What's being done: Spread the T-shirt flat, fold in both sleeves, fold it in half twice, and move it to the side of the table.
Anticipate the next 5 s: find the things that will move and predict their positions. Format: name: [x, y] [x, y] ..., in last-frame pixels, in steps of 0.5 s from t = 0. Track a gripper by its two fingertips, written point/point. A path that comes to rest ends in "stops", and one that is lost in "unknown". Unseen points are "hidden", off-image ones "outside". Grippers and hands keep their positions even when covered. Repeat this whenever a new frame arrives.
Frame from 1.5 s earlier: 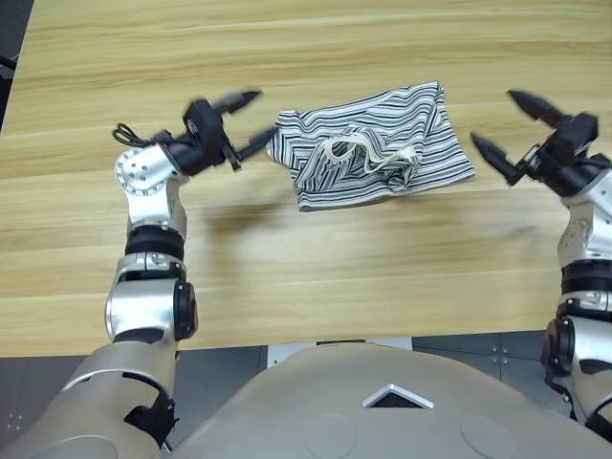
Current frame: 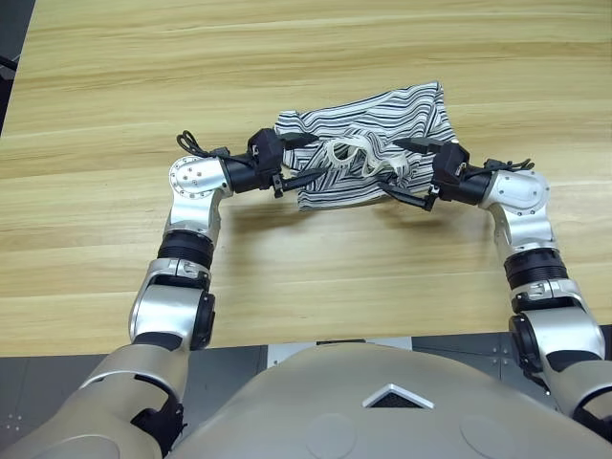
black and white striped T-shirt: [371, 148] [371, 148] [371, 148] [371, 148] [371, 148] [371, 148] [371, 148] [371, 148] [371, 148] [369, 177] [365, 209]
left gripper: [318, 138]/[328, 170] [320, 146]/[325, 168] [321, 154]/[322, 166] [321, 159]/[321, 169] [319, 159]/[323, 181] [321, 159]/[325, 188] [325, 159]/[329, 191] [325, 161]/[328, 189] [318, 168]/[321, 177] [302, 201]/[305, 209] [289, 235]/[291, 244]
right gripper: [393, 142]/[378, 185] [397, 148]/[386, 176] [401, 153]/[395, 168] [407, 156]/[403, 163] [415, 156]/[411, 163] [417, 156]/[413, 163] [415, 157]/[411, 163] [414, 157]/[409, 164] [413, 157]/[408, 164] [432, 195]/[428, 206] [444, 231]/[439, 247]

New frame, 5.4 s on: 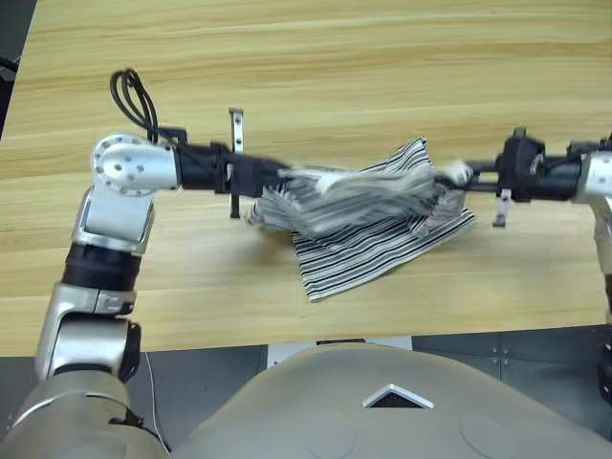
black and white striped T-shirt: [361, 215] [353, 177] [342, 160] [330, 156] [330, 160] [332, 164] [334, 169] [329, 170] [330, 174] [337, 184] [340, 188]
left gripper: [292, 169]/[292, 177] [277, 106]/[281, 112] [238, 57]/[266, 87] [205, 10]/[244, 67] [236, 51]/[261, 104] [282, 115]/[290, 155] [327, 179]/[318, 206] [321, 201]/[304, 222] [321, 186]/[305, 213] [297, 105]/[293, 146] [272, 63]/[278, 109]
right gripper: [440, 172]/[438, 181] [394, 89]/[393, 96] [387, 44]/[377, 77] [391, 11]/[367, 71] [392, 55]/[371, 116] [392, 118]/[377, 175] [392, 181]/[384, 233] [395, 192]/[388, 242] [403, 208]/[399, 258] [415, 226]/[416, 276] [428, 179]/[422, 238]

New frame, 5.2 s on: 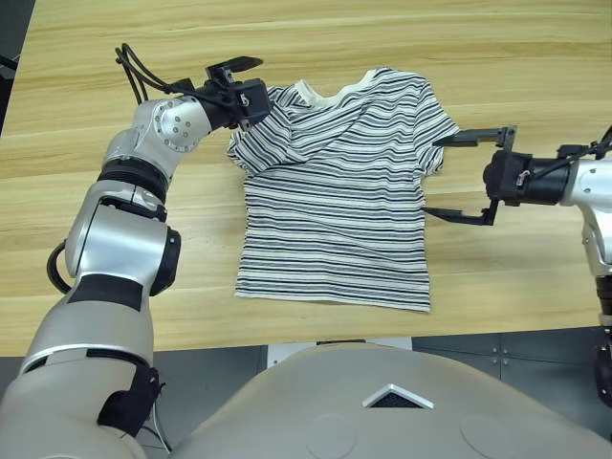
black and white striped T-shirt: [340, 188] [340, 188] [340, 186] [347, 196] [344, 202] stops
left gripper: [263, 61]/[274, 105] [258, 90]/[268, 129] [224, 124]/[236, 141] [175, 51]/[203, 94] [241, 9]/[265, 55] [231, 49]/[261, 85] [227, 112]/[249, 118] [222, 176]/[238, 151] [231, 186]/[235, 161] [230, 181]/[230, 160] [252, 169]/[253, 148]
right gripper: [432, 143]/[422, 208] [382, 196]/[380, 248] [403, 197]/[405, 250] [403, 198]/[406, 251] [397, 175]/[392, 237] [425, 128]/[409, 195] [428, 127]/[411, 192] [431, 125]/[413, 189] [432, 124]/[413, 189] [431, 123]/[411, 186] [429, 123]/[408, 186]

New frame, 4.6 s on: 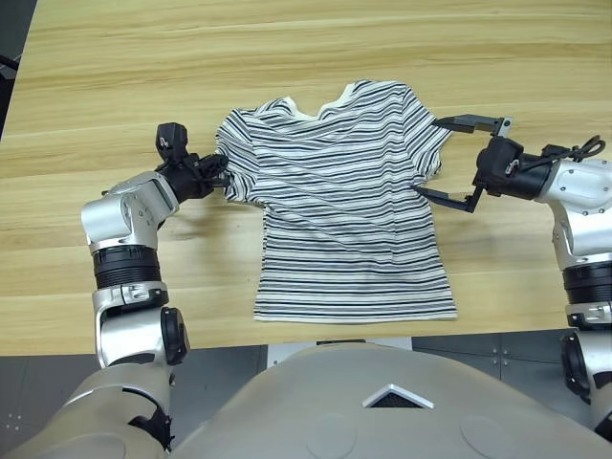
left gripper: [229, 179]/[229, 160] [257, 167]/[259, 144] [285, 155]/[289, 129] [311, 160]/[320, 146] [335, 181]/[348, 169] [262, 128]/[306, 120] [165, 57]/[248, 54] [88, 0]/[201, 0] stops
right gripper: [431, 122]/[410, 186] [428, 123]/[408, 186] [425, 123]/[405, 186] [420, 124]/[401, 187] [416, 125]/[397, 188] [433, 111]/[410, 160] [456, 94]/[428, 125] [472, 84]/[441, 99] [460, 101]/[436, 113] [449, 118]/[430, 127] [442, 125]/[431, 130]

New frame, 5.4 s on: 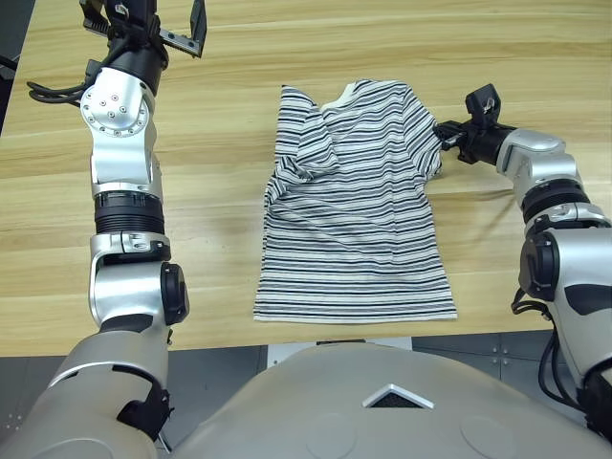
left gripper: [87, 0]/[200, 0] [92, 0]/[204, 0] [97, 0]/[209, 0] [99, 0]/[211, 0] [99, 0]/[211, 0] [99, 0]/[211, 0] [107, 0]/[216, 1] [105, 0]/[216, 0] [105, 0]/[216, 0] [112, 0]/[220, 2] [119, 0]/[226, 3]
right gripper: [437, 129]/[433, 129] [416, 126]/[411, 126] [394, 122]/[390, 123] [383, 116]/[373, 122] [386, 105]/[365, 122] [389, 94]/[356, 122] [459, 102]/[423, 131] [419, 123]/[395, 171] [436, 97]/[402, 147] [422, 93]/[389, 144] [407, 88]/[377, 140]

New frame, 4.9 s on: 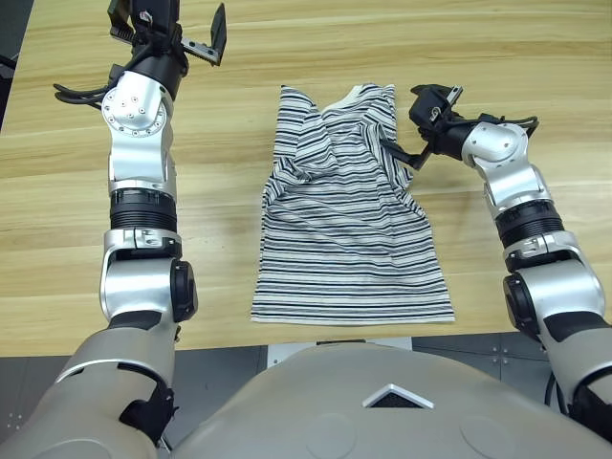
left gripper: [117, 0]/[224, 3] [128, 0]/[234, 4] [139, 0]/[245, 5] [256, 158]/[253, 216] [255, 227]/[231, 264] [274, 260]/[247, 297] [289, 272]/[260, 310] [286, 277]/[262, 308] [281, 286]/[266, 305] [277, 296]/[272, 302] [302, 265]/[298, 271]
right gripper: [410, 90]/[380, 141] [395, 83]/[365, 138] [380, 76]/[351, 135] [471, 166]/[459, 225] [468, 217]/[480, 262] [441, 254]/[459, 297] [428, 263]/[448, 306] [423, 279]/[441, 308] [424, 293]/[437, 309] [427, 305]/[433, 310] [429, 246]/[434, 252]

